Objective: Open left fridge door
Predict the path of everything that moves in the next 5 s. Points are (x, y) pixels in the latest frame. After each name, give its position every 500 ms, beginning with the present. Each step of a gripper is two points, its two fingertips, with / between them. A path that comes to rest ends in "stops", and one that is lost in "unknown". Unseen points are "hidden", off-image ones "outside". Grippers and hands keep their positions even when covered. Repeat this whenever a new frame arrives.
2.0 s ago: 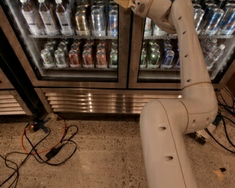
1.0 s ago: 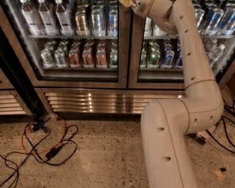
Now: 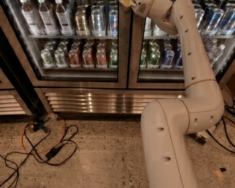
robot gripper with yellow fingers: (117, 0)/(120, 0) (117, 0)/(120, 0) (116, 0)/(120, 0) (114, 0)/(121, 0) (112, 0)/(121, 0) (109, 3)/(127, 0) (107, 2)/(129, 0) (108, 1)/(128, 0) stops

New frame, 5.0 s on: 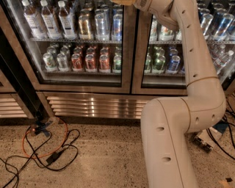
robot gripper with yellow fingers: (109, 0)/(129, 0) (118, 0)/(126, 0) outside outside outside outside outside outside outside outside outside

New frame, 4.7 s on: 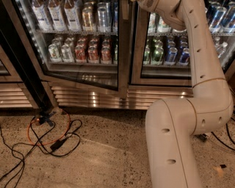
steel-framed glass fridge door: (74, 43) (74, 43) (74, 43) (75, 43) (75, 42) (75, 42) (74, 43) (73, 45) (72, 47) stops

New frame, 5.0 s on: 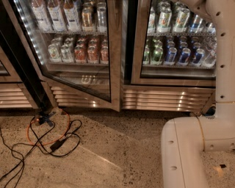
steel-framed glass fridge door: (72, 47) (71, 48) (71, 48) (70, 49) (69, 50) (68, 51) (66, 53) (65, 53) (65, 53) (64, 54) (44, 65)

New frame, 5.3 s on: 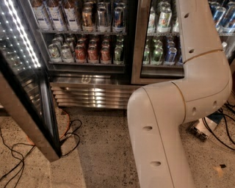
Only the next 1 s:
steel-framed glass fridge door: (25, 76) (19, 83) (17, 77)

